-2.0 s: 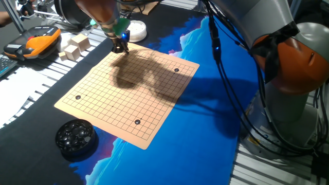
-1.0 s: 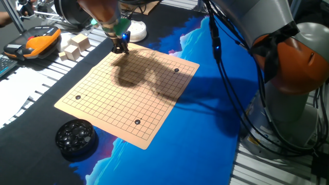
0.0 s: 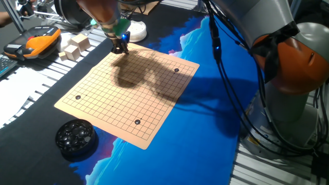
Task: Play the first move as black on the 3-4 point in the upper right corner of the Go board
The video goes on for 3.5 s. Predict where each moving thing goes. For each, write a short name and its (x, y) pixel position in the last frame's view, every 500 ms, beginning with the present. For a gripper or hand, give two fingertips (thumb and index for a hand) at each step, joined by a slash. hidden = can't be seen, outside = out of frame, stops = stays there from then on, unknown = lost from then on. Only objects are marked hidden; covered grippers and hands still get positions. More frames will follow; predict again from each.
human hand: (32, 11)/(35, 4) (32, 12)/(35, 4) (31, 12)/(35, 4) (31, 11)/(34, 4) (29, 7)/(32, 2) (27, 4)/(31, 0) (26, 2)/(29, 0) outside
gripper: (125, 53)/(126, 51) (125, 53)/(126, 51) (125, 53)/(126, 52) (125, 53)/(125, 53) (124, 51)/(124, 51) (125, 44)/(125, 44) (125, 36)/(125, 36) (124, 27)/(124, 27)

